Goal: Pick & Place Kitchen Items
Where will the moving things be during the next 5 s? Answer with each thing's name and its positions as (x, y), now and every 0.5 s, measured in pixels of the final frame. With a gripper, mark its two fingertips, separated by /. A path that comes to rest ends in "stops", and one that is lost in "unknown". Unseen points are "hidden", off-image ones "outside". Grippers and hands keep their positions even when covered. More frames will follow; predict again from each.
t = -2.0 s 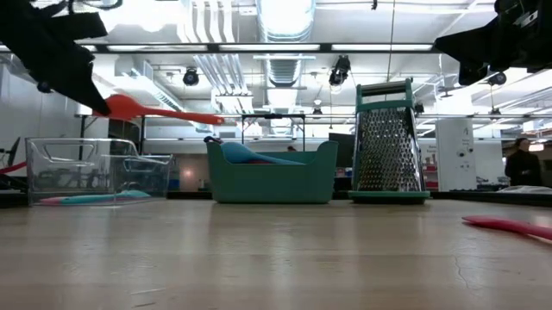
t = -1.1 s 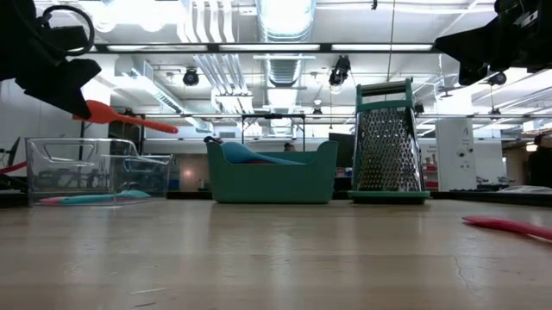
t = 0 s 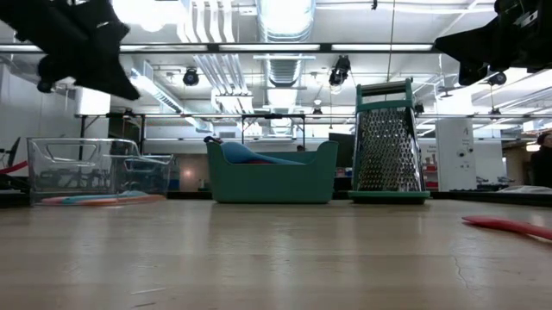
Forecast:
robot's left gripper: (133, 88)/(137, 86) (185, 51)/(186, 45) (210, 74)/(211, 68) (206, 84)/(207, 78) (203, 65)/(201, 61) (162, 55)/(157, 49) (150, 61)/(144, 55) (146, 56)/(140, 49) (143, 54)/(136, 47) stops
robot's right gripper: (434, 44)/(434, 44) (434, 44)/(434, 44) (434, 44)/(434, 44) (434, 42)/(434, 42) (427, 20)/(427, 20) (382, 38)/(382, 38) (380, 100)/(384, 106) (460, 157)/(476, 163) (500, 217)/(512, 208) (511, 242)/(532, 238) (492, 243)/(498, 242)

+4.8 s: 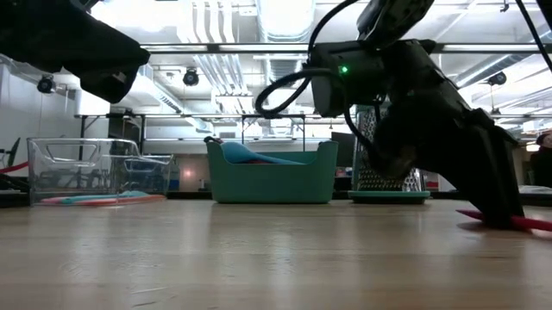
red spatula: (523, 222) (521, 225) (519, 226) (519, 226) (521, 226) (525, 217) (481, 202) (343, 134) (227, 37) (182, 9) (168, 6)
robot's left gripper: (143, 54)/(135, 47) (142, 55)/(135, 48) (142, 59)/(134, 52) (141, 59)/(134, 52) (138, 60)/(130, 53) (138, 60)/(130, 53) (138, 61)/(130, 54) (151, 56)/(145, 49) (167, 46)/(157, 29) (172, 29)/(156, 3) (180, 22)/outside
robot's right gripper: (495, 244)/(509, 241) (463, 233)/(463, 233) (485, 195)/(486, 195) (489, 200)/(508, 197) (486, 235)/(523, 226) (504, 261)/(532, 256) (449, 235)/(452, 236) (277, 124)/(278, 126) outside outside outside

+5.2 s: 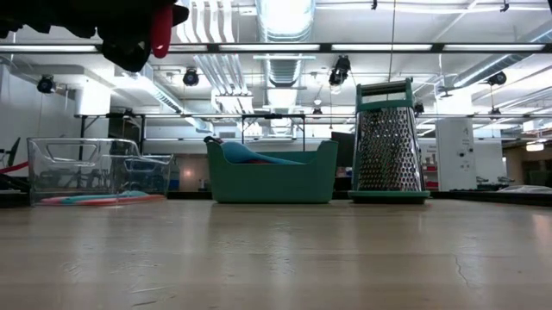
red spatula: (165, 5) (164, 9) (162, 9) (172, 24) (139, 38) (122, 67) (122, 98) (115, 149) (93, 195) stops
robot's left gripper: (178, 16)/(170, 3) (174, 17)/(172, 12) (174, 18)/(172, 14) (177, 48)/(177, 45) (139, 66)/(140, 63) (122, 96)/(124, 95) (106, 132)/(109, 132) (105, 138)/(110, 137) (103, 140)/(114, 138) (136, 120)/(144, 113) (161, 58)/(161, 58)
robot's right gripper: outside outside outside outside (252, 69)/(265, 84) (233, 70)/(245, 86) (225, 58)/(232, 69) (226, 59)/(229, 64) (231, 74)/(235, 81) (230, 87)/(237, 94) (191, 39)/(191, 39)

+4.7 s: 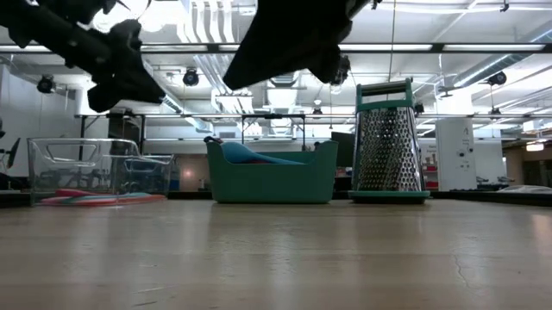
robot's left gripper: (154, 95)/(156, 89) (148, 16)/(147, 16) (114, 28)/(113, 26) (136, 52)/(136, 51) (140, 67)/(140, 67) (133, 71)/(133, 71) (132, 76)/(132, 76) (132, 84)/(132, 83) stops
robot's right gripper: (229, 87)/(229, 87) (170, 15)/(170, 15) (228, 20)/(228, 21) (335, 30)/(335, 30) (396, 37)/(396, 37) (433, 55)/(433, 55) (449, 57)/(449, 57) (455, 56)/(455, 56) stops

